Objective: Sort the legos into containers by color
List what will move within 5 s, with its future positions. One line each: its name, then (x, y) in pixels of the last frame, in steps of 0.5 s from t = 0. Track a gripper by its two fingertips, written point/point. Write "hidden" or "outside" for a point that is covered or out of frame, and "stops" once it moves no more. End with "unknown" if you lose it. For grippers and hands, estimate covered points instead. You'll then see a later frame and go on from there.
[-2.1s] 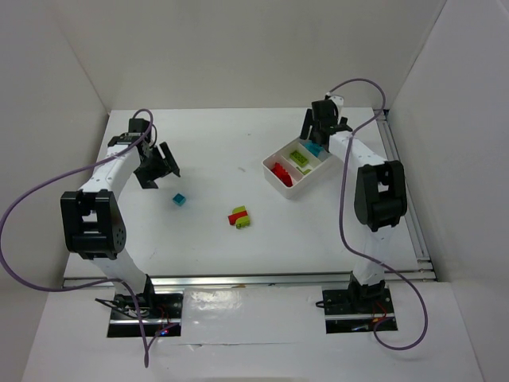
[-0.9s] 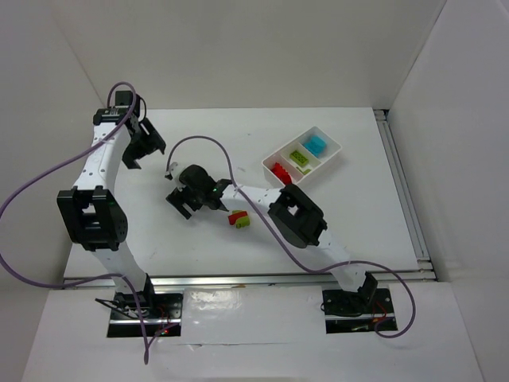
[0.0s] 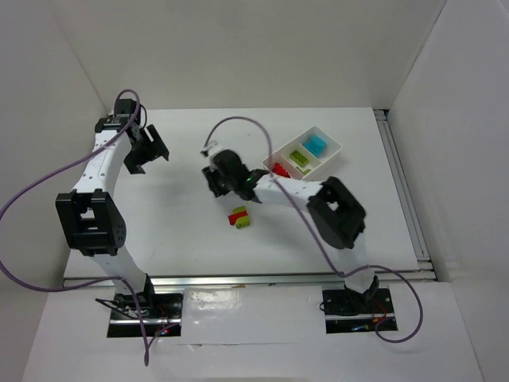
robot's left gripper: (144, 171)/(165, 159) (163, 168)/(184, 159) (196, 178)/(218, 175) (212, 195)/(235, 197) (213, 212)/(235, 214) (177, 192)/(198, 185) (179, 194)/(200, 186) (182, 196)/(203, 188) (214, 197)/(230, 190) (226, 208)/(238, 202) (234, 209)/(237, 207)
robot's right gripper: (211, 186)/(218, 182) (311, 131)/(320, 133) (321, 144)/(330, 146) (319, 141)/(336, 145) (288, 153)/(304, 153) (237, 222)/(258, 212) (232, 227)/(251, 219) (235, 224)/(248, 219) (238, 225)/(250, 217) (235, 221)/(246, 213) (238, 217)/(250, 209)

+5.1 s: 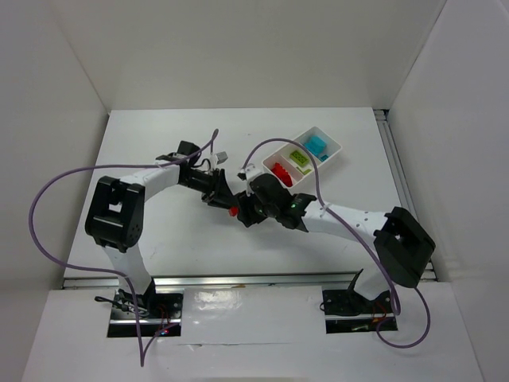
long red brick: (239, 209) (236, 200) (228, 185) (229, 190) (234, 191) (239, 194) (240, 192) (242, 191) (242, 190) (241, 187) (242, 186)
small lime green brick: hidden hidden (227, 174) (229, 182) (235, 184) (241, 185) (242, 183) (242, 183) (242, 182) (241, 179) (244, 166)
robot's left gripper: (234, 208)/(238, 206) (232, 199)/(235, 196) (222, 183)/(225, 180) (222, 190)/(226, 187) (228, 191)/(233, 190) (233, 192)/(237, 191) (235, 191)/(238, 190) (235, 188)/(238, 188) (236, 189)/(239, 189) (232, 190)/(242, 190) (238, 190)/(240, 190)
robot's right gripper: (239, 216)/(251, 209) (238, 206)/(250, 199) (261, 191)/(274, 186) (296, 154)/(310, 155) (293, 149)/(309, 150) (253, 175)/(264, 171) (244, 186)/(249, 182) (243, 184)/(245, 182) (242, 181)/(243, 180) (241, 177)/(243, 177) (243, 175)/(245, 175)

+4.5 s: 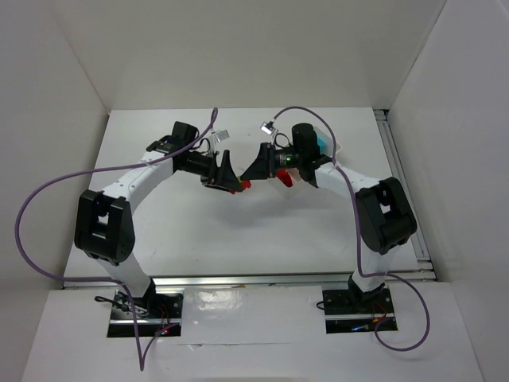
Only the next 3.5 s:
long red brick: (241, 187) (242, 186) (242, 185) (247, 179) (268, 167) (277, 164) (278, 169) (278, 169)
small lime green brick: (241, 179) (243, 166) (249, 151) (277, 143) (298, 161) (295, 159) stops
robot's left gripper: (232, 190)/(242, 190) (238, 190)/(240, 190) (237, 191)/(240, 190) (230, 184)/(235, 184) (259, 174)/(264, 174) (271, 167)/(277, 168) (266, 169)/(287, 170) (252, 141)/(274, 146)
robot's right gripper: (241, 177)/(243, 177) (243, 175)/(245, 175) (250, 150)/(256, 151) (289, 142)/(298, 143) (297, 152)/(314, 155) (314, 139)/(337, 145) (336, 144)/(362, 154) (349, 154)/(373, 168)

